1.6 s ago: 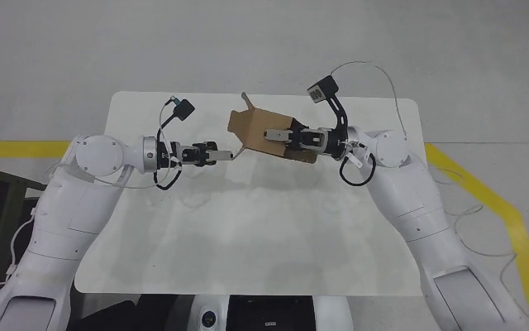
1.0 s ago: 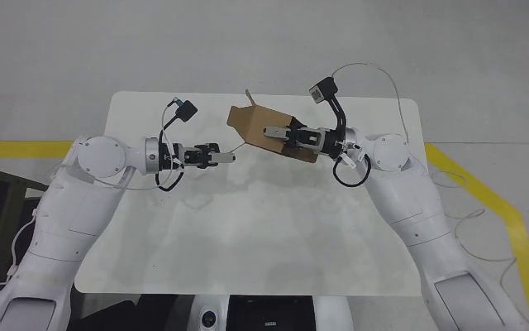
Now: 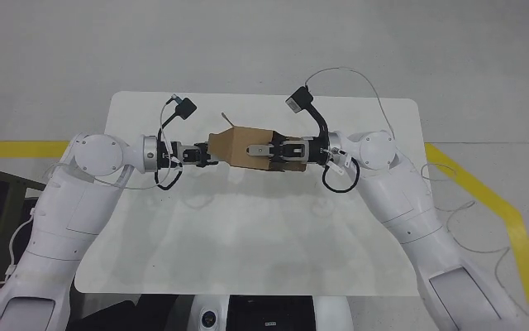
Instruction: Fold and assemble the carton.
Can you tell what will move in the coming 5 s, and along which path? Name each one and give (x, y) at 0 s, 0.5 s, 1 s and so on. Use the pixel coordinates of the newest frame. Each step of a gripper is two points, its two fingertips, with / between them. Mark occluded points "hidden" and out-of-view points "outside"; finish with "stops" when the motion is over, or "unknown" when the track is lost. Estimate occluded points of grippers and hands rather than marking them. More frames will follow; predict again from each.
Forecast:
brown cardboard carton: (255, 149) (255, 149) (255, 148) (253, 156) (251, 166) (252, 168) (252, 165) (250, 166) (259, 159) (266, 156) (262, 157)
robot's left gripper: (220, 153)/(233, 157) (220, 154)/(233, 158) (220, 154)/(233, 158) (203, 143)/(216, 141) (202, 138)/(215, 135) (208, 145)/(221, 147) (214, 151)/(227, 157) (214, 150)/(227, 155) (208, 147)/(220, 149) (204, 143)/(216, 147) (200, 137)/(224, 145)
robot's right gripper: (247, 151)/(247, 151) (247, 150)/(247, 150) (247, 150)/(247, 149) (252, 156)/(252, 156) (242, 186)/(242, 186) (244, 169)/(244, 169) (242, 169)/(242, 169) (241, 171)/(241, 171) (249, 161)/(249, 161) (256, 157)/(256, 157) (252, 158)/(252, 158)

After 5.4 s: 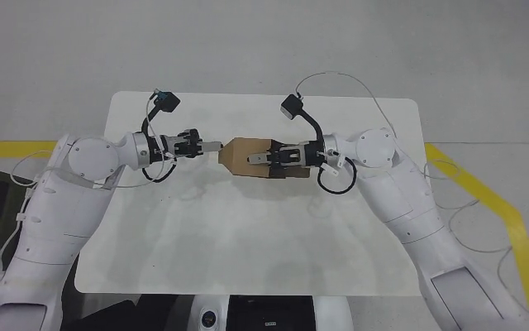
brown cardboard carton: (260, 158) (256, 160) (255, 159) (254, 158) (253, 158) (252, 157) (257, 156) (266, 164) (268, 172) (267, 176) (266, 177)
robot's left gripper: (199, 139)/(222, 146) (205, 144)/(226, 151) (212, 151)/(228, 158) (211, 154)/(222, 157) (219, 156)/(224, 156) (224, 157)/(229, 158) (221, 154)/(228, 155) (199, 138)/(212, 149) (197, 134)/(221, 171) (197, 137)/(221, 184) (207, 143)/(230, 192)
robot's right gripper: (247, 160)/(247, 160) (240, 162)/(240, 162) (236, 160)/(236, 160) (238, 160)/(238, 160) (238, 159)/(237, 159) (237, 158)/(237, 158) (238, 158)/(238, 158) (251, 160)/(251, 160) (252, 175)/(252, 175) (251, 163)/(265, 176) (265, 163)/(273, 171)

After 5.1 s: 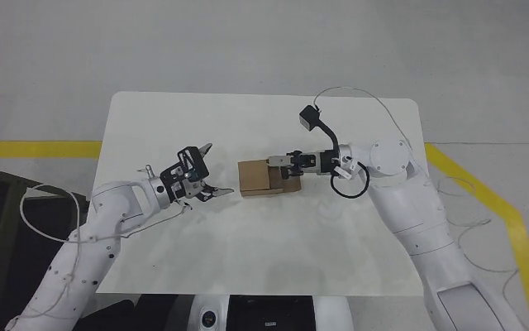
robot's left gripper: (210, 144)/(233, 193) (213, 142)/(237, 190) (219, 154)/(235, 205) (235, 149)/(251, 197) (237, 142)/(251, 189) (242, 143)/(254, 191) (245, 146)/(255, 194) stops
robot's right gripper: (268, 161)/(276, 168) (270, 160)/(277, 166) (273, 171)/(278, 184) (270, 178)/(277, 190) (271, 184)/(279, 196) (269, 173)/(273, 189) (267, 167)/(269, 182) (260, 162)/(261, 177) (260, 160)/(260, 175) (276, 166)/(273, 179) (280, 155)/(279, 165)

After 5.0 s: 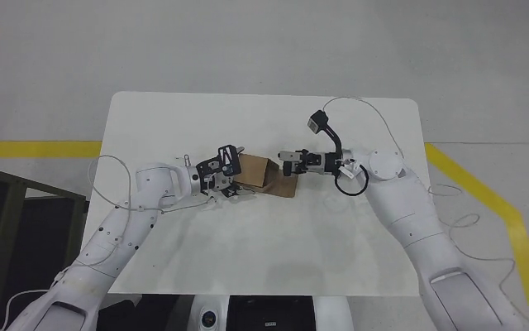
robot's left gripper: (242, 147)/(254, 195) (242, 148)/(254, 195) (241, 147)/(253, 194) (239, 147)/(252, 194) (236, 148)/(251, 194) (236, 150)/(250, 195) (235, 149)/(250, 194) (227, 145)/(244, 189) (235, 142)/(251, 188) stops
robot's right gripper: (280, 155)/(279, 165) (271, 168)/(271, 176) (264, 162)/(264, 176) (259, 157)/(259, 174) (255, 153)/(255, 171) (255, 152)/(255, 170) (257, 152)/(257, 168) (275, 157)/(278, 173) (284, 176)/(291, 192) (286, 170)/(290, 185) (286, 163)/(283, 181)

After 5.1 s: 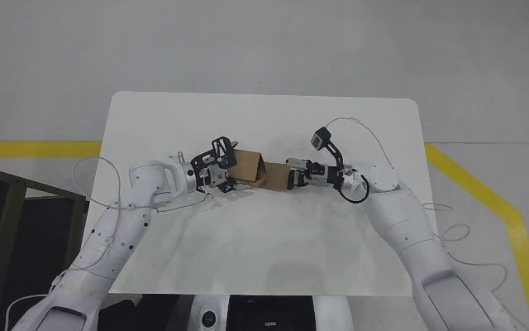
brown cardboard carton: (255, 170) (252, 169) (253, 169) (255, 170) (253, 170) (250, 170) (246, 170) stops
robot's right gripper: (288, 161)/(282, 179) (284, 163)/(275, 178) (273, 173)/(278, 182) (280, 159)/(283, 177) (276, 161)/(274, 179) (272, 158)/(267, 176) (261, 157)/(259, 173) (256, 163)/(257, 174) (255, 170)/(258, 175) stops

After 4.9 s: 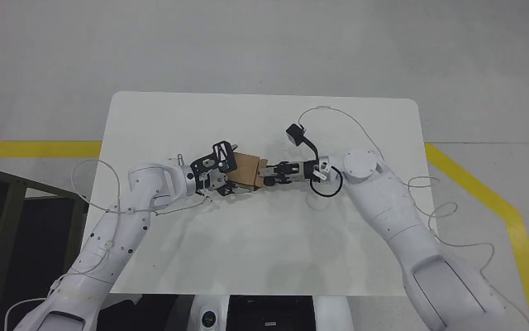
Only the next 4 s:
robot's left gripper: (235, 146)/(250, 193) (236, 146)/(250, 193) (236, 146)/(250, 193) (235, 146)/(250, 193) (235, 146)/(250, 193) (236, 146)/(251, 193) (237, 146)/(251, 193) (219, 144)/(236, 191) (178, 114)/(209, 153)
robot's right gripper: (258, 173)/(261, 176) (255, 172)/(258, 175) (254, 170)/(258, 173) (261, 169)/(265, 172) (262, 172)/(263, 173) (257, 173)/(257, 173) (254, 172)/(256, 173) (265, 160)/(269, 163) (313, 127)/(320, 122)

